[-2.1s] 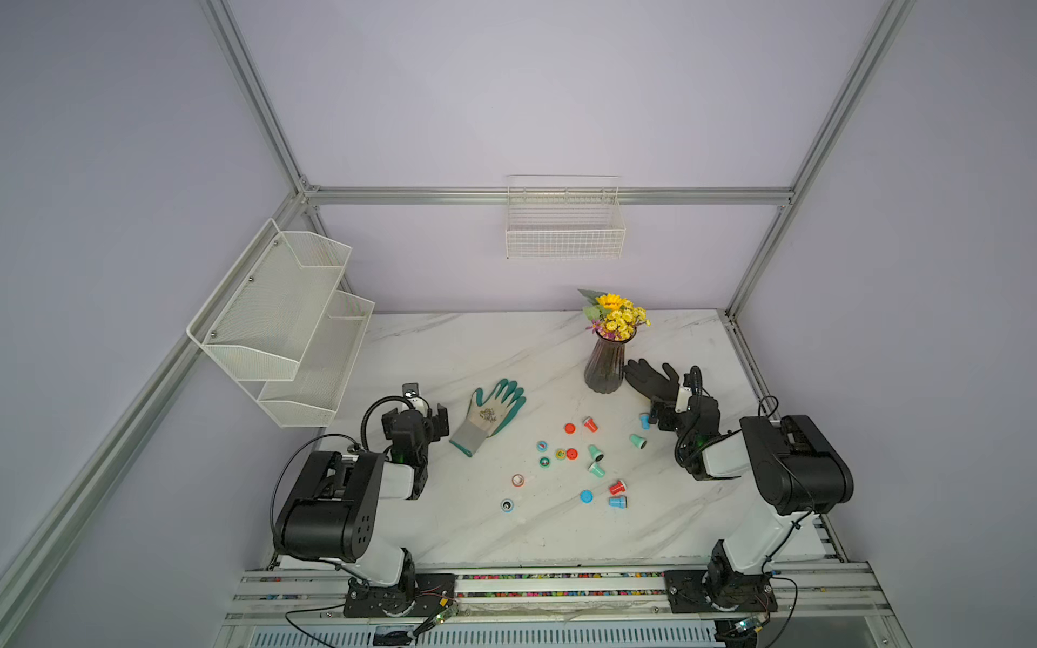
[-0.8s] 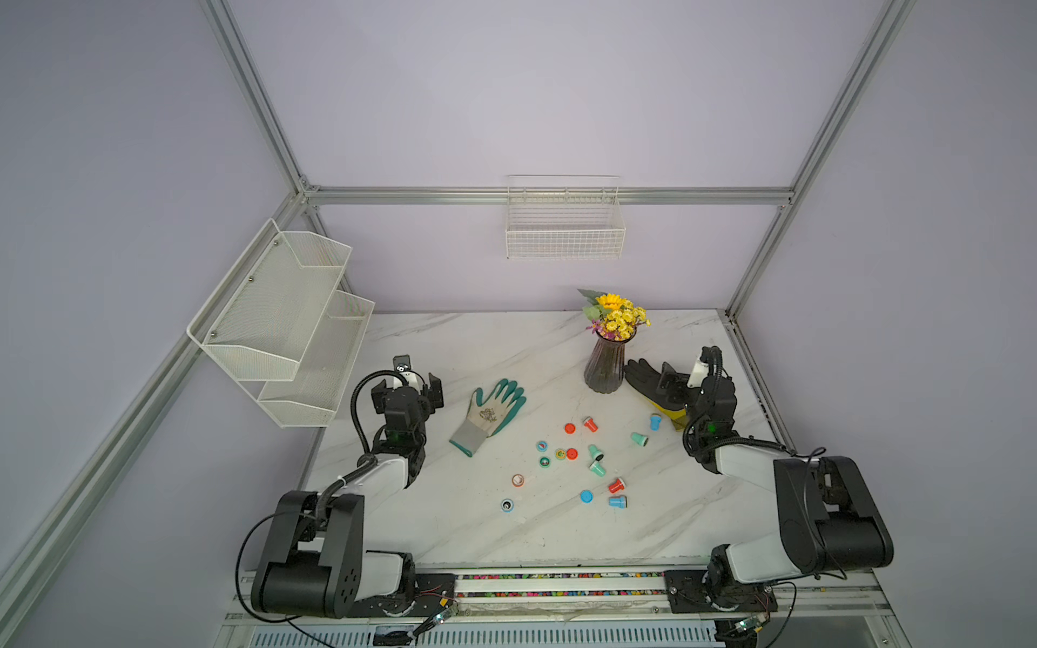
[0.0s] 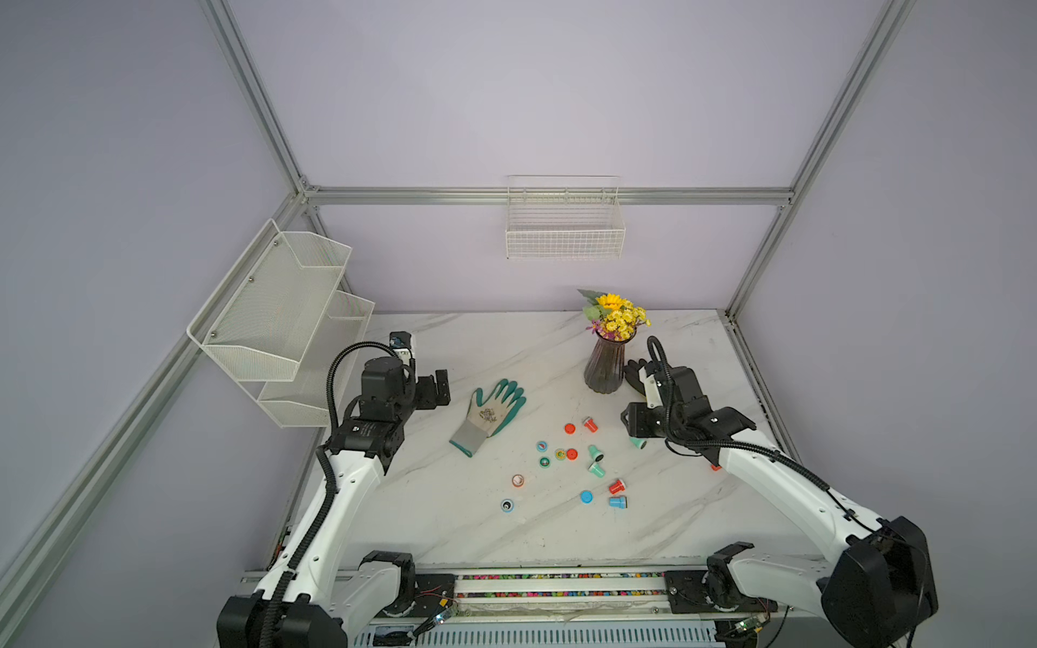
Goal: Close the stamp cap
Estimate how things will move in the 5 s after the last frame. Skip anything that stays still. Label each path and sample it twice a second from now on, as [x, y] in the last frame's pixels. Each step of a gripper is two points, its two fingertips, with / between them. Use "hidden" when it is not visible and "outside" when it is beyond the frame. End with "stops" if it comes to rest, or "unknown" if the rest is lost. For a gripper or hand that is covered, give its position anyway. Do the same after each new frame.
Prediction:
blue stamp: hidden hidden hidden hidden hidden hidden [627, 405] [588, 423] [579, 436] [583, 434] hidden
robot's left gripper: [401, 374]/[445, 373] [403, 382]/[448, 381] [403, 384]/[447, 383] [404, 386]/[448, 385] [405, 387]/[449, 386] [406, 388]/[449, 387] [435, 390]/[475, 386] [505, 390]/[541, 391] [549, 402]/[577, 406] [571, 421]/[587, 424] [577, 429]/[591, 431]
robot's right gripper: [623, 417]/[641, 417] [610, 456]/[626, 457] [637, 437]/[654, 441] [660, 427]/[674, 435] [660, 427]/[671, 433] [663, 425]/[670, 429] [632, 405]/[640, 406] [582, 431]/[587, 426] [575, 446]/[577, 437] [579, 442]/[582, 433] [579, 440]/[582, 430]

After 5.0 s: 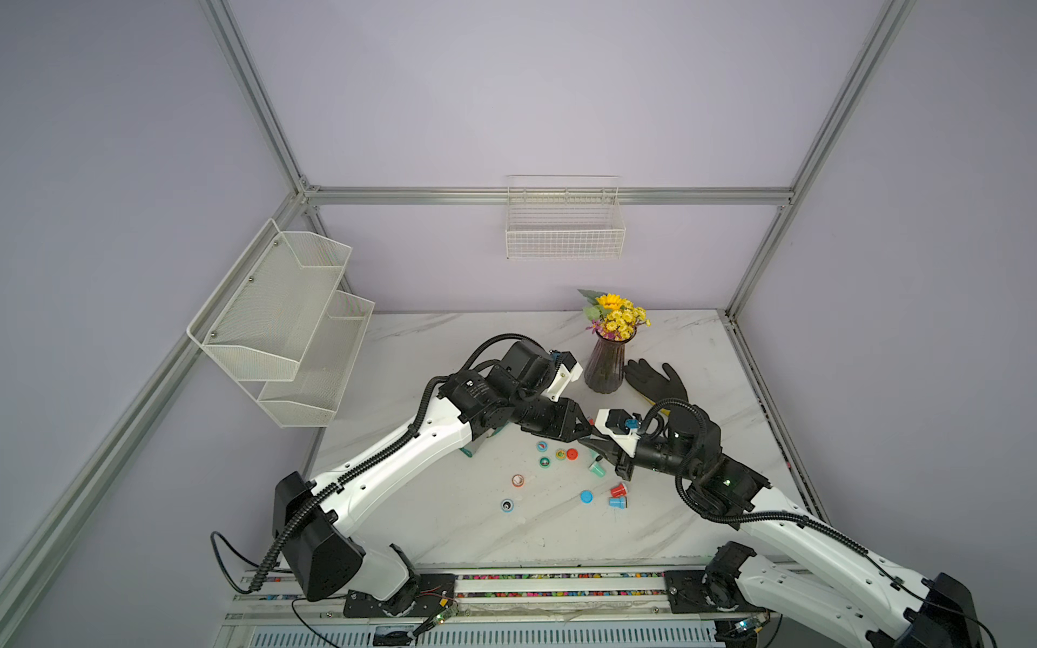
robot's left gripper: [577, 429]/[591, 431] [577, 431]/[590, 433] [578, 433]/[588, 435] [579, 435]/[589, 436] [587, 425]/[596, 427] [597, 400]/[602, 403] [603, 401]/[608, 403] stops
robot's right gripper: [579, 440]/[582, 430] [580, 438]/[583, 429] [580, 440]/[582, 430] [579, 442]/[581, 433] [588, 439]/[598, 410] [620, 431]/[626, 399] [604, 417]/[607, 394] stops

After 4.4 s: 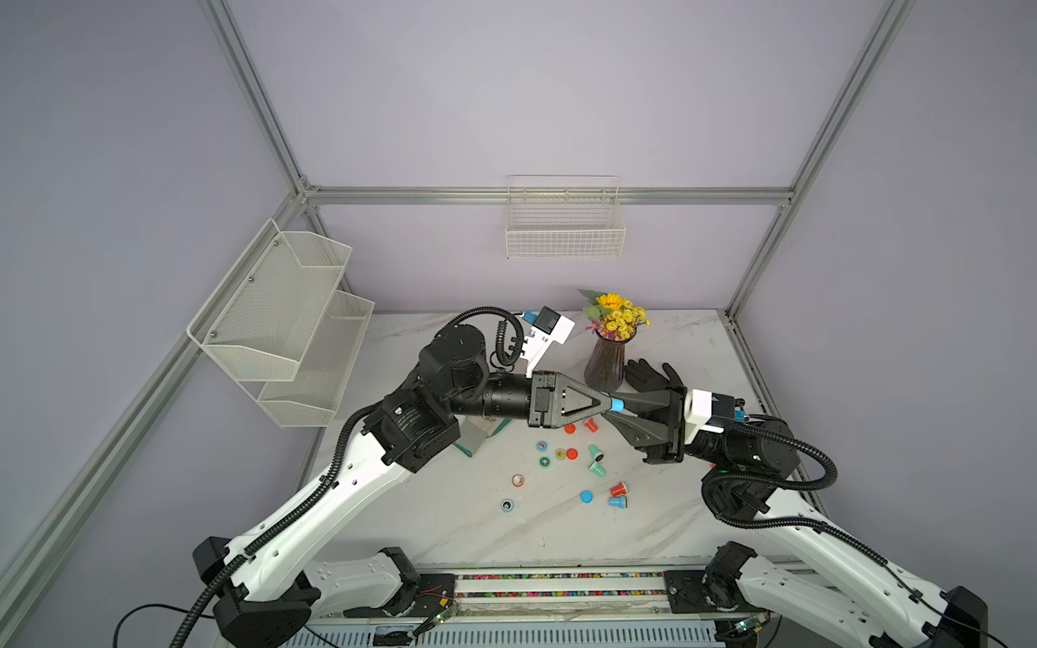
blue stamp: [612, 405] [612, 405] [612, 405] [610, 400] [600, 388] [604, 407] hidden hidden hidden hidden hidden
robot's left gripper: [606, 402]/[609, 403] [606, 402]/[609, 403] [606, 403]/[610, 404] [599, 403]/[611, 405] [520, 347]/[552, 350] [452, 355]/[487, 352] [434, 372]/[469, 373] stops
robot's right gripper: [605, 414]/[607, 397] [606, 412]/[608, 394] [606, 414]/[609, 394] [607, 410]/[609, 397] [603, 384]/[607, 376] [597, 405]/[603, 404] [590, 449]/[598, 449] [582, 488]/[590, 487] stops

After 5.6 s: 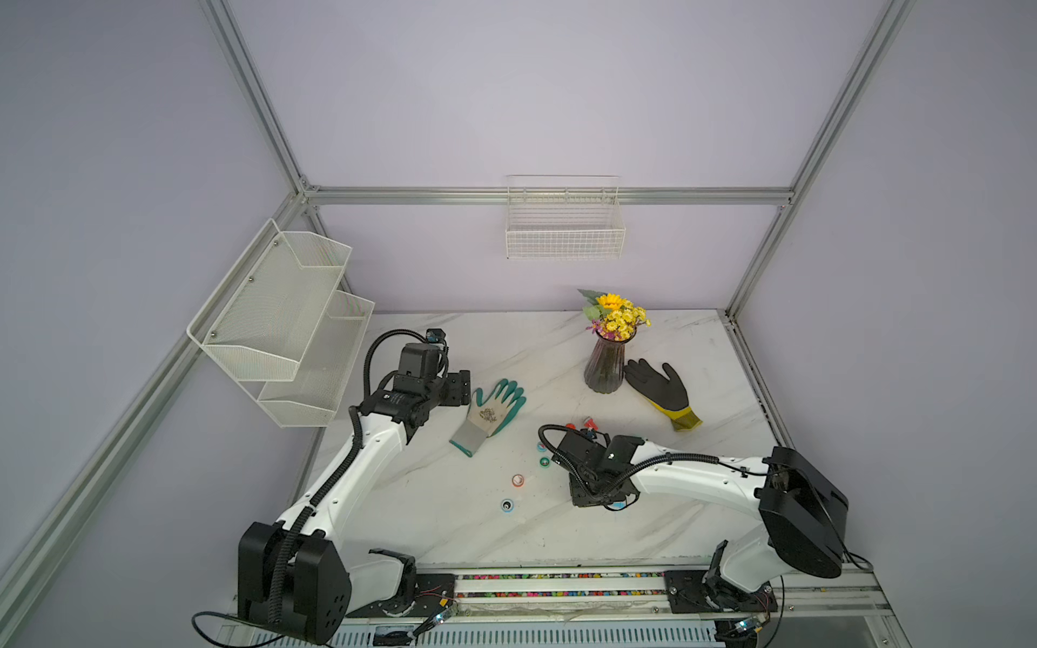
robot's right gripper: [585, 494]/[593, 493] [585, 492]/[593, 491] [585, 495]/[593, 494] [579, 494]/[586, 493] [571, 492]/[579, 491] [562, 486]/[570, 484] [590, 431]/[597, 431] [617, 428]/[624, 427] [614, 424]/[624, 424] [618, 415]/[629, 415] [625, 444]/[636, 444]

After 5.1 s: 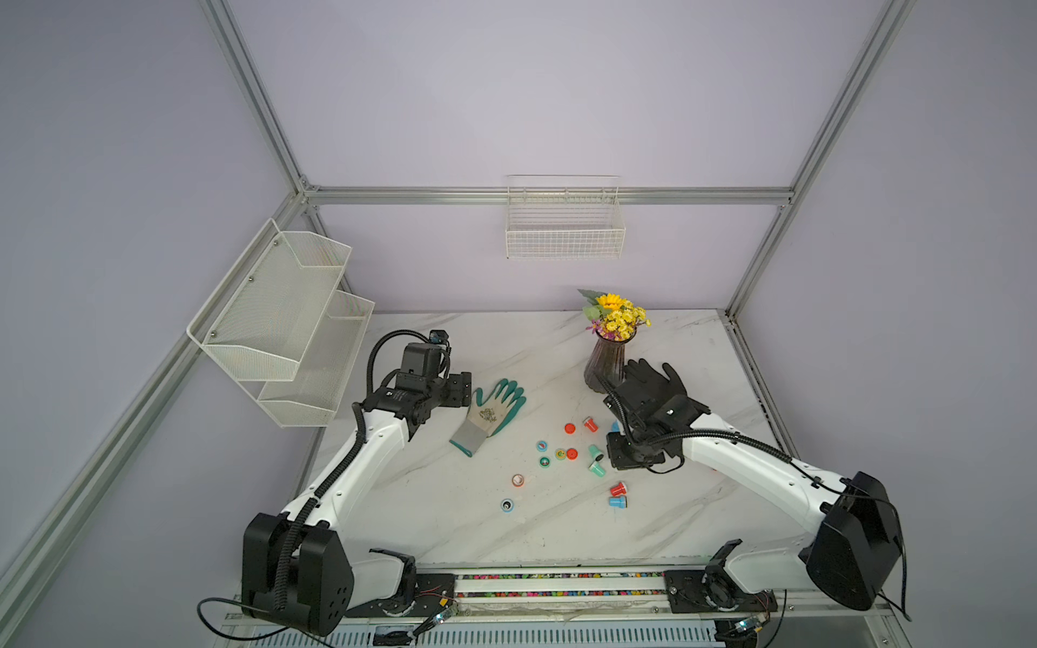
blue stamp: [617, 502] [617, 502] [617, 503] hidden hidden hidden hidden hidden [587, 463] [577, 447] [581, 445]
robot's left gripper: [435, 381]/[469, 383] [437, 377]/[471, 379] [438, 377]/[471, 380] [439, 378]/[472, 380] [439, 379]/[473, 381] [439, 379]/[473, 381] [440, 380]/[473, 382] [441, 381]/[474, 383] [509, 376]/[539, 380] [563, 415]/[588, 418] [567, 430]/[588, 433]
robot's right gripper: [615, 460]/[626, 459] [596, 494]/[612, 492] [594, 499]/[612, 496] [598, 495]/[617, 494] [620, 502]/[637, 511] [612, 502]/[627, 512] [612, 502]/[621, 508] [617, 501]/[625, 504] [577, 466]/[583, 462] [572, 455]/[576, 446] [575, 450]/[580, 441]

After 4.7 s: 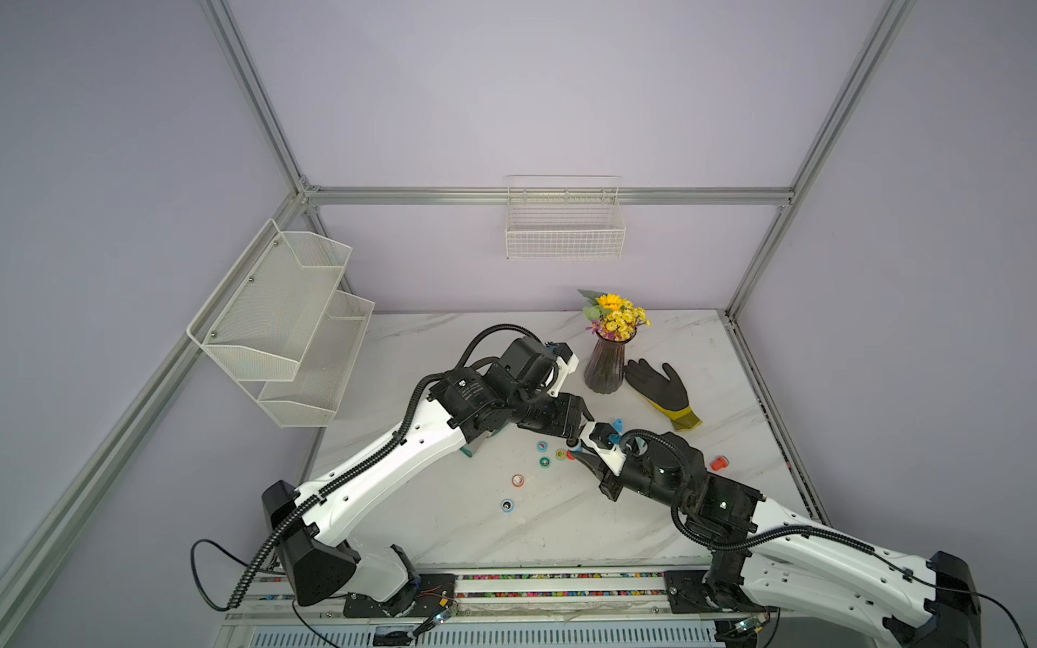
blue stamp: [577, 446] [583, 444] [583, 447] hidden hidden hidden [624, 426] stops
robot's left gripper: [570, 421]/[593, 424] [570, 432]/[589, 434] [579, 436]/[595, 439] [572, 448]/[589, 451] [574, 447]/[590, 451] [576, 447]/[587, 449] [604, 426]/[613, 429] [622, 424]/[627, 425] stops
robot's right gripper: [572, 452]/[576, 444] [578, 450]/[583, 441] [577, 451]/[582, 442] [575, 450]/[580, 441] [574, 454]/[578, 445] [575, 455]/[580, 443] [602, 446]/[613, 417] [602, 438]/[610, 413] [619, 439]/[627, 415] [614, 433]/[620, 415] [612, 434]/[619, 414]

